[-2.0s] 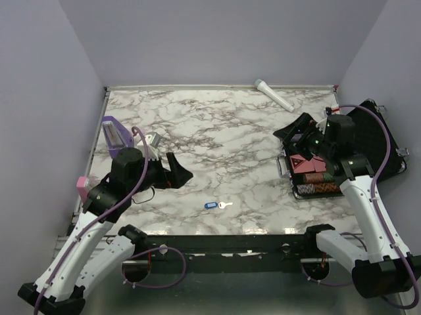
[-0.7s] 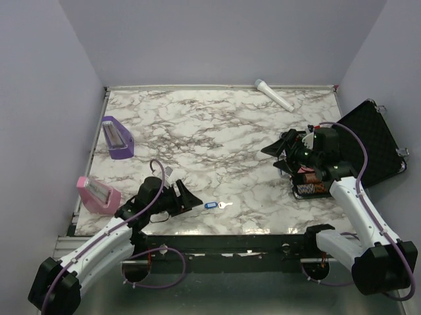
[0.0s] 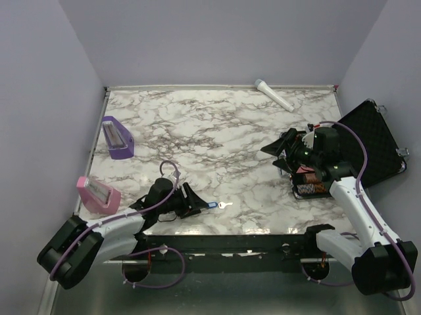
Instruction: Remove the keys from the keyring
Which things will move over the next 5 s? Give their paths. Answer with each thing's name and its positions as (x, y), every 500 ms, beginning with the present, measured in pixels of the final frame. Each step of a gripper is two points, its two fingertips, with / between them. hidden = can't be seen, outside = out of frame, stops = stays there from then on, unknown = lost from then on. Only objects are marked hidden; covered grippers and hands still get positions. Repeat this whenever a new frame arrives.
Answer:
blue key tag: (210, 205) (211, 205) (211, 204) (211, 202) (213, 199) (214, 193) (201, 180) (186, 172) (173, 164) (167, 159) (164, 160)
silver key: (225, 205) (225, 205) (225, 205) (225, 205) (224, 206) (221, 200) (205, 186) (192, 179) (184, 170) (180, 165) (177, 166)
small metal keyring: (218, 205) (218, 205) (218, 205) (219, 205) (219, 203) (220, 197) (206, 183) (193, 175) (182, 167) (176, 162) (173, 164)
robot's left gripper: (201, 210)/(208, 204) (206, 207)/(212, 203) (207, 206)/(211, 203) (209, 203)/(210, 202) (212, 199)/(212, 199) (212, 194)/(212, 194) (200, 180)/(200, 180) (184, 172)/(184, 172) (172, 164)/(172, 164) (166, 161)/(166, 161) (163, 162)/(163, 162)
robot's right gripper: (263, 149)/(274, 162) (263, 149)/(274, 162) (263, 149)/(274, 162) (263, 149)/(274, 162) (263, 149)/(274, 162) (255, 156)/(264, 166) (228, 157)/(235, 159) (209, 159)/(211, 155) (197, 159)/(197, 152) (183, 164)/(184, 157) (175, 169)/(176, 161)

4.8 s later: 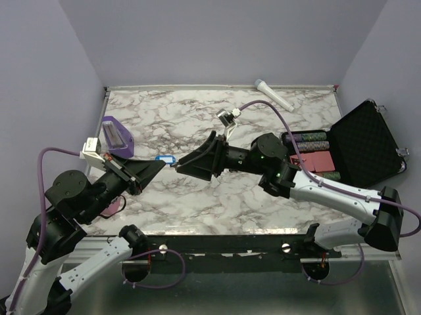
blue key tag: (165, 159) (162, 160) (162, 161) (160, 161) (160, 161) (159, 161) (159, 161) (160, 168) (180, 198) (187, 207) (188, 218)
silver key: (178, 166) (176, 167) (175, 168) (173, 169) (172, 170) (171, 170) (169, 175) (170, 177) (185, 207) (192, 216) (198, 222)
small metal keyring: (174, 163) (172, 164) (171, 165) (169, 165) (168, 165) (167, 166) (166, 167) (166, 169) (182, 202) (187, 211) (191, 215)
robot's left gripper: (164, 161)/(164, 161) (161, 162)/(161, 162) (161, 163)/(161, 163) (159, 162)/(159, 162) (158, 162)/(158, 162) (158, 163)/(158, 163) (158, 163)/(158, 163) (157, 167)/(156, 161) (155, 178)/(158, 176) (173, 203)/(177, 210) (181, 206)/(184, 212)
robot's right gripper: (177, 168)/(178, 161) (174, 167)/(175, 160) (171, 167)/(172, 162) (169, 165)/(170, 162) (168, 166)/(169, 163) (168, 167)/(169, 164) (167, 167)/(168, 167) (168, 171)/(168, 171) (180, 201)/(180, 201) (191, 216)/(191, 216) (193, 217)/(193, 217)

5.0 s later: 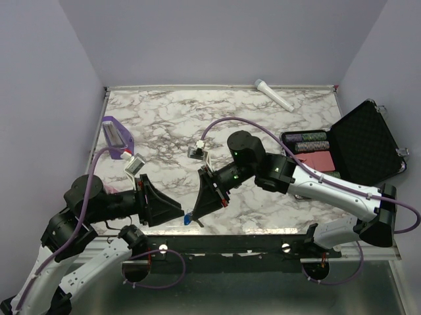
blue key tag: (188, 219) (189, 214) (189, 213) (189, 220) (187, 215) (185, 207) (185, 197) stops
silver key: (198, 222) (198, 221) (198, 221) (198, 220) (196, 215) (191, 204) (191, 194) stops
small metal keyring: (191, 215) (191, 215) (191, 215) (191, 213) (189, 208) (185, 198) (184, 189) stops
robot's left gripper: (181, 206)/(184, 212) (188, 206)/(190, 211) (189, 209)/(190, 213) (190, 212)/(190, 212) (187, 206)/(187, 206) (183, 199)/(183, 199) (181, 188)/(181, 188) (184, 185)/(184, 185) stops
robot's right gripper: (193, 217)/(193, 217) (193, 217)/(193, 217) (192, 216)/(192, 216) (192, 216)/(192, 216) (190, 213)/(190, 210) (197, 199)/(198, 194) (192, 185)/(192, 183) (186, 184)/(187, 182) (185, 183)/(185, 183) stops

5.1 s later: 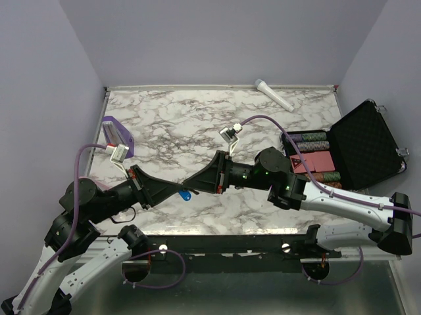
blue key tag: (185, 195) (183, 195) (182, 195) (182, 200) (201, 194) (208, 200) (193, 206) (191, 206) (190, 204) (187, 204) (186, 206)
silver key: (192, 191) (191, 190) (191, 191) (192, 196) (210, 194) (218, 203) (206, 207) (204, 206) (202, 205) (199, 205) (198, 206)
small metal keyring: (183, 186) (182, 185) (181, 186) (182, 191) (203, 188) (210, 198) (196, 203) (194, 202) (192, 200) (189, 199) (188, 200)
robot's left gripper: (181, 184)/(181, 184) (180, 184)/(180, 184) (180, 183)/(180, 183) (173, 179)/(181, 184) (163, 175)/(175, 181) (172, 176)/(184, 182) (183, 181)/(187, 190) (184, 187)/(186, 196) (185, 190)/(186, 194) (188, 192)/(188, 192) (187, 194)/(187, 194)
robot's right gripper: (183, 184)/(183, 183) (183, 184)/(183, 183) (182, 183)/(182, 183) (184, 188)/(184, 188) (206, 187)/(206, 187) (211, 194)/(211, 194) (198, 201)/(198, 201) (195, 199)/(195, 199) (193, 198)/(193, 198) (190, 198)/(190, 198) (189, 199)/(189, 199)

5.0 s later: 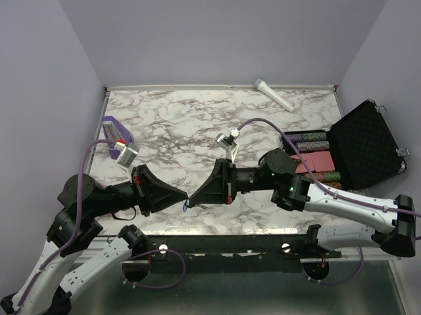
blue key tag: (185, 205) (187, 213) (188, 215) (186, 212) (183, 202) (184, 202) (183, 201) (182, 200) (182, 201) (181, 207) (181, 212)
silver key: (197, 205) (200, 211) (200, 214) (198, 210) (197, 203) (196, 201) (195, 201) (195, 200) (194, 201) (194, 206) (193, 211)
small metal keyring: (188, 199) (189, 207) (189, 210) (187, 206) (184, 198) (184, 196) (184, 195) (183, 194) (183, 196) (183, 201) (183, 207)
robot's left gripper: (187, 194)/(187, 194) (188, 202)/(188, 202) (190, 209)/(190, 209) (178, 188)/(183, 197) (176, 185)/(178, 188) (177, 184)/(178, 187) (180, 188)/(180, 190) (181, 190)/(181, 190) (179, 191)/(179, 191) (179, 194)/(179, 194) (182, 201)/(182, 201)
robot's right gripper: (189, 199)/(189, 199) (189, 205)/(189, 205) (191, 212)/(191, 212) (189, 206)/(189, 206) (187, 197)/(187, 197) (187, 195)/(187, 195) (186, 193)/(186, 193) (186, 194)/(186, 194) (184, 195)/(184, 195) (182, 199)/(182, 199) (183, 205)/(183, 205)

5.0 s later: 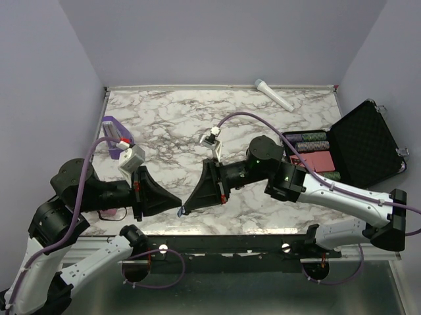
blue key tag: (181, 212) (185, 222) (189, 232) (187, 220) (185, 202) (184, 194) (185, 197) (188, 198) (188, 197) (187, 194) (185, 192)
silver key: (193, 211) (198, 218) (202, 227) (201, 217) (199, 202) (198, 197) (197, 196) (197, 195) (197, 194) (195, 192) (193, 190)
small metal keyring: (183, 207) (187, 217) (191, 226) (189, 216) (187, 198) (185, 191) (186, 190) (186, 190) (186, 189) (184, 186) (182, 184)
robot's left gripper: (183, 203)/(183, 203) (188, 218)/(188, 218) (192, 225)/(192, 225) (189, 189)/(194, 198) (159, 178)/(166, 192) (175, 177)/(177, 188) (183, 184)/(183, 191) (186, 189)/(186, 189) (185, 188)/(185, 188) (184, 183)/(184, 183) (179, 181)/(179, 181)
robot's right gripper: (183, 206)/(183, 206) (187, 220)/(187, 220) (190, 227)/(190, 227) (186, 216)/(186, 216) (189, 195)/(189, 195) (188, 188)/(188, 188) (188, 188)/(188, 188) (187, 188)/(187, 188) (186, 188)/(186, 188) (186, 186)/(186, 185) (183, 185)/(183, 184)

